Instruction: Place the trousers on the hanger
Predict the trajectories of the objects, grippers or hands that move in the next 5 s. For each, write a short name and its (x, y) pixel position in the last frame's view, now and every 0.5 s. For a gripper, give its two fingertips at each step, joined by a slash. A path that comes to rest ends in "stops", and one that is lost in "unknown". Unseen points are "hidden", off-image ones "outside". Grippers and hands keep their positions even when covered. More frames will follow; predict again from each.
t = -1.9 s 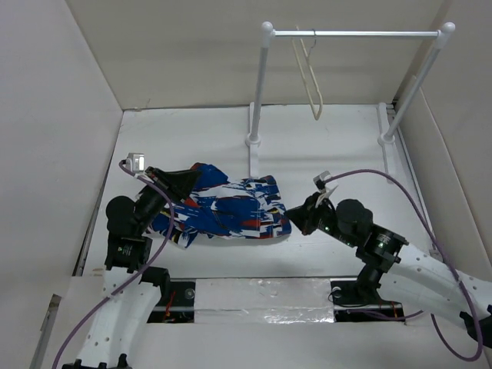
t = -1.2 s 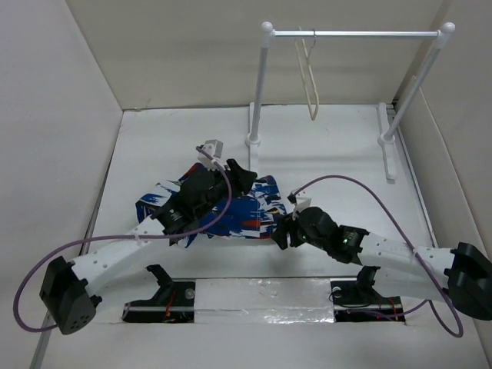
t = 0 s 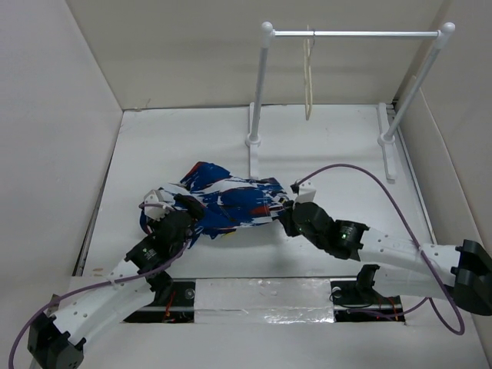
blue patterned trousers: (218, 202) (232, 204) (251, 206) (251, 206) (252, 205) (232, 200) (236, 196) (267, 194) (271, 194) (264, 194) (266, 192)
robot's left gripper: (179, 216)/(196, 202) (180, 215)/(196, 201) (188, 208)/(192, 203) (186, 177)/(194, 171) (182, 210)/(196, 196) (178, 177)/(178, 177) (125, 120)/(125, 120) (207, 118)/(216, 114) (224, 184)/(235, 181) (229, 210)/(238, 208) (207, 167)/(207, 167)
robot's right gripper: (283, 216)/(284, 216) (305, 208)/(307, 208) (311, 203)/(313, 202) (304, 194)/(306, 194) (307, 193)/(309, 193) (293, 202)/(295, 201) (271, 227)/(273, 225) (335, 177)/(337, 177) (352, 166)/(354, 167) (349, 165)/(351, 166) (359, 164)/(361, 165)

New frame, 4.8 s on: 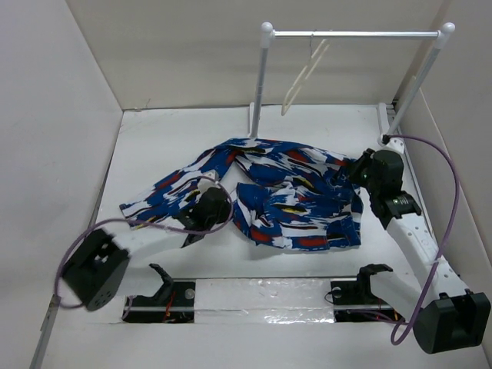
blue patterned trousers: (264, 194) (269, 190) (283, 202) (279, 201) (279, 201) (279, 201) (277, 192) (260, 181) (251, 181) (257, 194) (254, 194)
robot's left gripper: (230, 207)/(230, 207) (161, 160)/(161, 160) (166, 196)/(183, 191) (185, 190)/(203, 183) (151, 197)/(162, 183) (150, 200)/(158, 192) (146, 133)/(146, 133) (123, 85)/(123, 85) (121, 85)/(121, 85) (100, 130)/(110, 120) (139, 119)/(154, 109)
robot's right gripper: (352, 164)/(354, 165) (376, 162)/(378, 163) (376, 142)/(394, 158) (288, 167)/(288, 167) (260, 200)/(264, 198) (267, 190)/(272, 188) (273, 186)/(278, 185) (291, 178)/(296, 178) (293, 177)/(298, 177) (295, 175)/(301, 175) (318, 170)/(318, 170)

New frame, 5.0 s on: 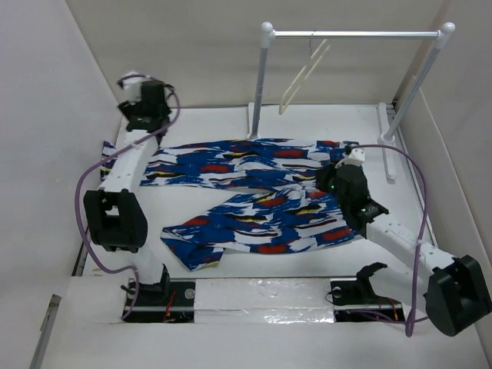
blue patterned trousers: (254, 194) (254, 194) (254, 194) (256, 194) (271, 194) (271, 194) (271, 194) (271, 194) (278, 183) (278, 191) (278, 191)
robot's left gripper: (140, 119)/(155, 109) (232, 168)/(244, 165) (225, 190)/(238, 187) (205, 190)/(218, 187) (204, 196)/(220, 192) (192, 173)/(200, 170) (162, 175)/(171, 171) (161, 178)/(170, 173) (182, 169)/(193, 164) (200, 195)/(211, 191) (210, 240)/(222, 235)
robot's right gripper: (318, 170)/(318, 170) (357, 159)/(372, 174) (348, 161)/(358, 175) (359, 171)/(359, 172) (377, 156)/(391, 175) (260, 212)/(260, 212) (199, 264)/(209, 255) (205, 253)/(206, 253) (249, 181)/(249, 181) (266, 240)/(277, 240) (280, 215)/(296, 213)

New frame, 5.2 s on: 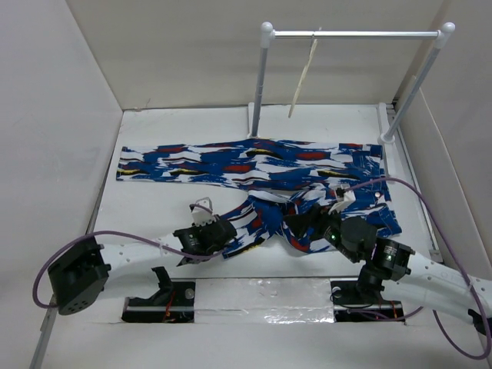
blue patterned trousers: (278, 191) (271, 189) (266, 190) (264, 193) (261, 193) (260, 194) (260, 194) (262, 193) (264, 191) (264, 191) (265, 186)
robot's left gripper: (215, 237)/(221, 235) (186, 191)/(186, 191) (123, 176)/(123, 176) (98, 182)/(98, 182) (85, 210)/(88, 196) (108, 218)/(113, 204) (119, 224)/(121, 218) (120, 194)/(120, 194) (133, 170)/(133, 170) (162, 172)/(162, 172) (174, 175)/(174, 175)
robot's right gripper: (285, 215)/(301, 213) (292, 208)/(310, 207) (293, 206)/(309, 204) (292, 207)/(307, 205) (295, 205)/(311, 204) (295, 206)/(311, 205) (295, 207)/(311, 206) (304, 205)/(308, 205) (323, 201)/(329, 203) (323, 196)/(333, 204) (317, 171)/(325, 180)

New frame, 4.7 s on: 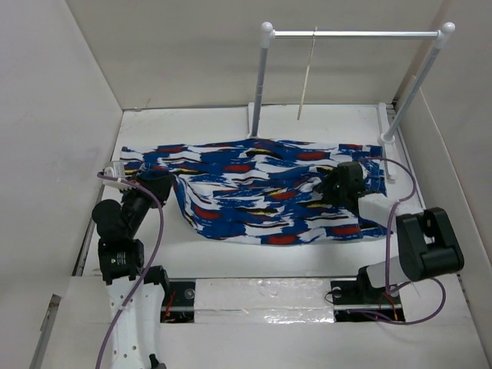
blue patterned trousers: (264, 191) (265, 183) (265, 183) (264, 184) (261, 188) (263, 188) (270, 184) (272, 179) (270, 172) stops
robot's left gripper: (171, 174)/(171, 174) (174, 176)/(174, 176) (176, 176)/(176, 176) (159, 171)/(159, 171) (117, 164)/(117, 164) (118, 168)/(118, 168) (135, 176)/(135, 176) (123, 162)/(123, 162) (129, 145)/(129, 145) (132, 133)/(137, 129) (128, 155)/(141, 145)
robot's right gripper: (315, 187)/(325, 195) (329, 160)/(340, 171) (383, 208)/(386, 215) (383, 211)/(384, 212) (423, 187)/(423, 187) (421, 201)/(422, 201) (413, 178)/(414, 178) (404, 157)/(404, 157) (397, 148)/(397, 148) (389, 143)/(392, 148) (359, 120)/(374, 137)

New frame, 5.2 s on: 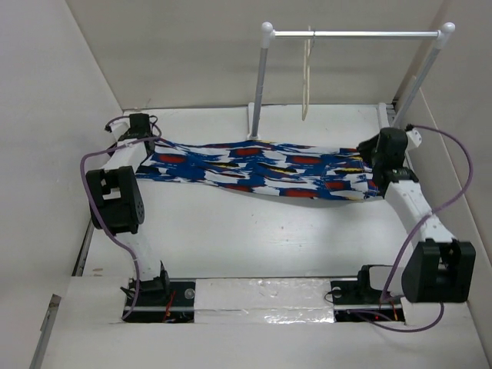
blue patterned trousers: (268, 169) (268, 169) (268, 169) (267, 169) (263, 171) (263, 171) (263, 171) (260, 177) (251, 192) (246, 201) (246, 201)
robot's left gripper: (126, 168)/(139, 158) (133, 170)/(144, 160) (140, 165)/(140, 165) (134, 161)/(134, 161) (119, 180)/(131, 167) (131, 183)/(144, 170) (140, 182)/(146, 176) (139, 182)/(139, 182) (125, 203)/(126, 202) (151, 167)/(155, 164) (224, 182)/(224, 182)
robot's right gripper: (363, 143)/(368, 149) (340, 185)/(344, 189) (328, 187)/(333, 189) (324, 189)/(329, 191) (323, 189)/(332, 193) (343, 186)/(356, 200) (342, 195)/(344, 198) (352, 193)/(352, 193) (352, 204)/(358, 214) (368, 202)/(378, 224) (377, 204)/(379, 209)

